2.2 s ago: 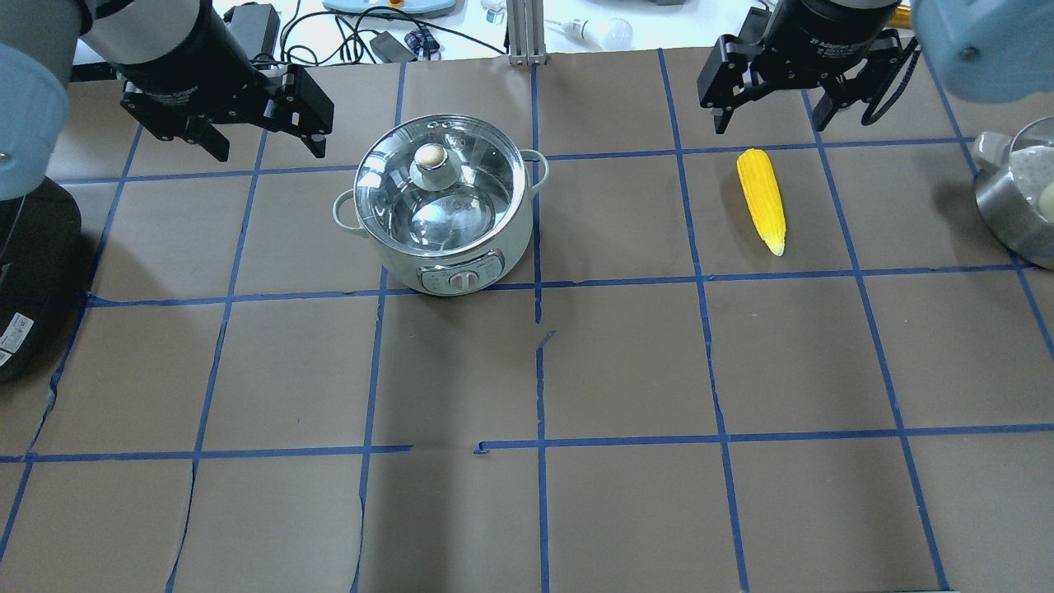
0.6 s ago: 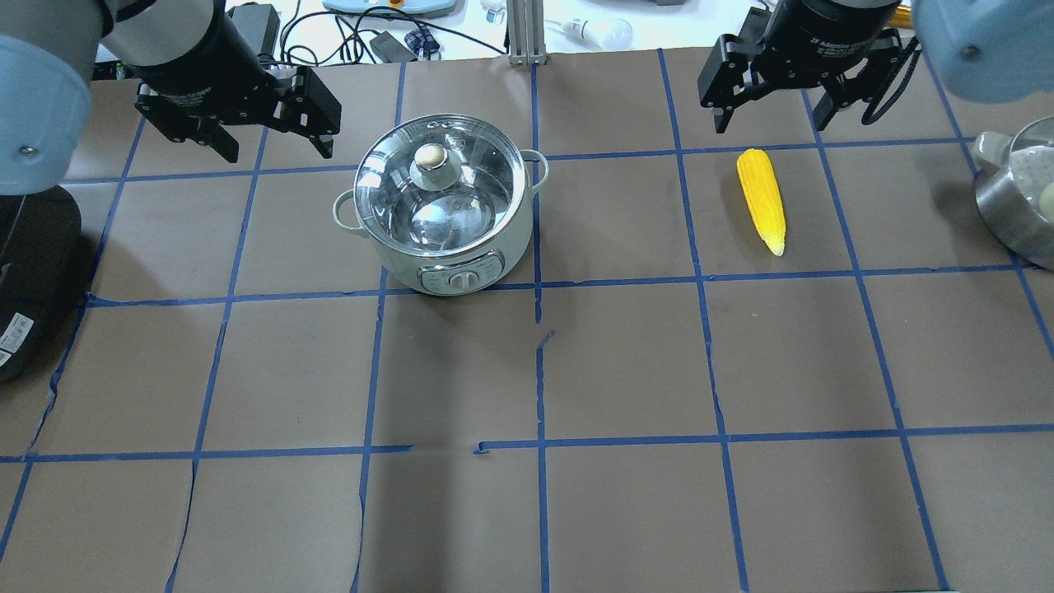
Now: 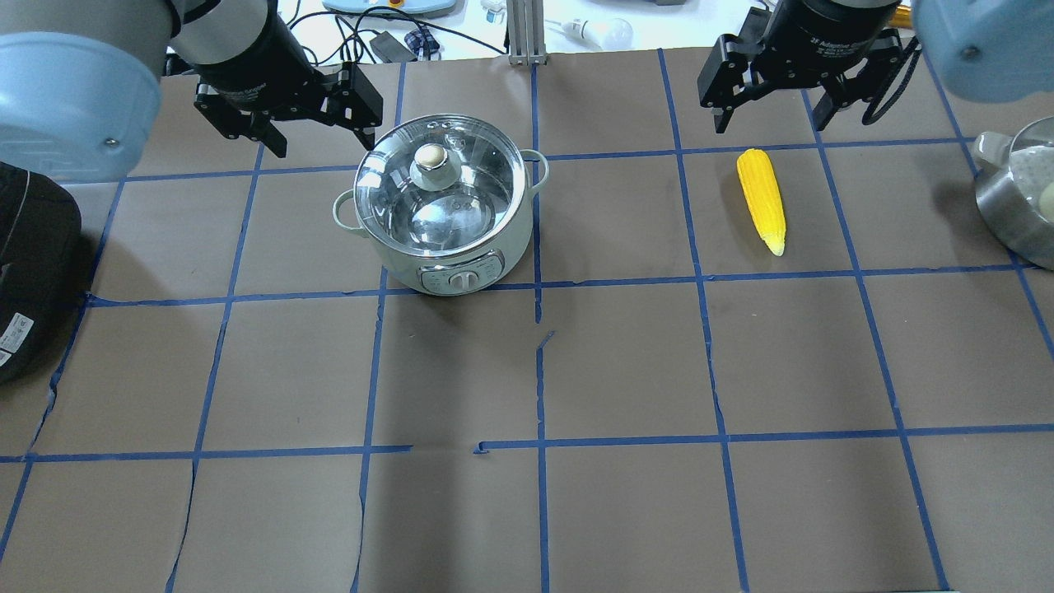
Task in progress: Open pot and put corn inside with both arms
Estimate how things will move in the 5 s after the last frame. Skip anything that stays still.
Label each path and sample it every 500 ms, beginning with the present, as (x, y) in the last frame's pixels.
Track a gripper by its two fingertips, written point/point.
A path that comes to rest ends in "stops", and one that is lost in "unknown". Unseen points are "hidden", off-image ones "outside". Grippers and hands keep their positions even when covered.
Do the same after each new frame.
glass pot lid: (440, 184) (440, 184) (440, 184) (440, 184) (440, 184) (440, 184) (442, 182) (441, 178) (369, 182) (266, 190) (202, 223)
robot's left gripper: (287, 149)/(368, 142) (306, 132)/(385, 125) (380, 132)/(449, 120) (406, 151)/(470, 141) (410, 158)/(471, 150) (418, 160)/(462, 154) (421, 156)/(456, 153) (418, 150)/(452, 146) (360, 124)/(396, 120) (240, 130)/(274, 127) (171, 194)/(203, 193)

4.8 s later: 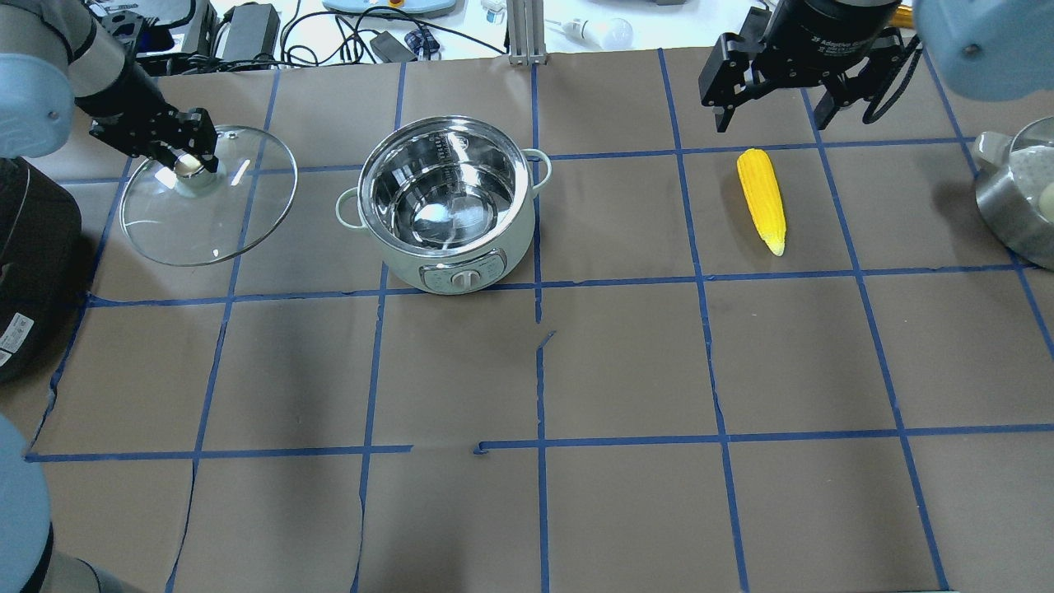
glass pot lid: (209, 194) (198, 252) (208, 270) (216, 277) stops
yellow corn cob: (762, 201) (762, 201) (762, 201) (762, 201) (762, 201) (762, 201) (762, 201) (757, 192) (734, 157) (623, 159) (513, 177)
robot's left gripper: (184, 165)/(217, 164) (172, 229)/(202, 228) (186, 250)/(216, 248) (191, 257)/(221, 255) (186, 255)/(220, 252) (166, 233)/(221, 230) (148, 171)/(221, 167) (178, 144)/(267, 141) (200, 148)/(287, 143) (211, 150)/(296, 144) (212, 157)/(298, 151)
robot's right gripper: (724, 124)/(814, 122) (725, 124)/(815, 122) (735, 127)/(824, 123) (778, 120)/(863, 117) (792, 127)/(862, 123) (756, 153)/(814, 148) (741, 192)/(792, 187) (751, 196)/(776, 194) (735, 159)/(756, 157) (623, 141)/(645, 142) (489, 163)/(512, 165)

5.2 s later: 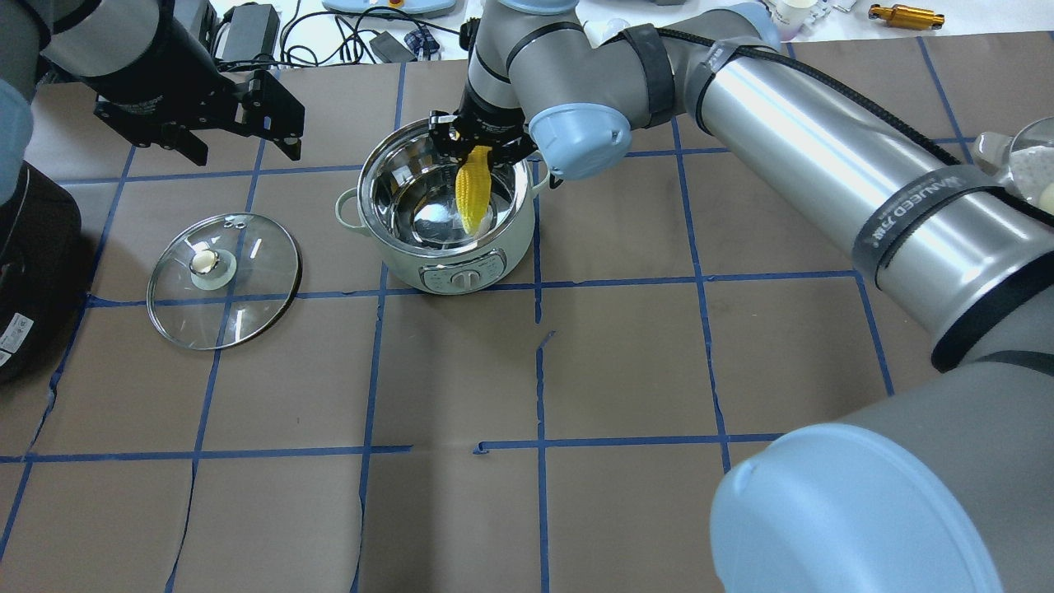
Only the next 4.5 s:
yellow corn cob: (473, 186) (446, 191) (442, 194) stops
robot's right gripper: (454, 167)/(477, 170) (435, 172)/(457, 176) (435, 175)/(461, 179) (438, 160)/(499, 169) (528, 130)/(598, 135) (684, 106)/(767, 100) (721, 132)/(805, 118) (728, 127)/(814, 111) (720, 113)/(808, 102) (717, 113)/(805, 106)

